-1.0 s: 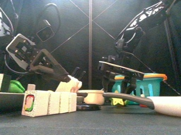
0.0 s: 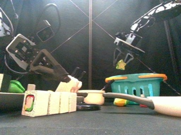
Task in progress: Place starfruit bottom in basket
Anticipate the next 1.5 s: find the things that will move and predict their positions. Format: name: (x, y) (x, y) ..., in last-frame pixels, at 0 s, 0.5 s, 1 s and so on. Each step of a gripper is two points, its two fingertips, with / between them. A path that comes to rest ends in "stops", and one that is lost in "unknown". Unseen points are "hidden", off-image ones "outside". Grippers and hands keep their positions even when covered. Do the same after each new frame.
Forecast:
left gripper: (70, 81)/(71, 79) (70, 80)/(72, 78) (72, 78)/(75, 76) (74, 76)/(76, 74)
right gripper: (114, 66)/(124, 65) (116, 77)/(126, 77) (117, 80)/(128, 81) (116, 79)/(128, 80)

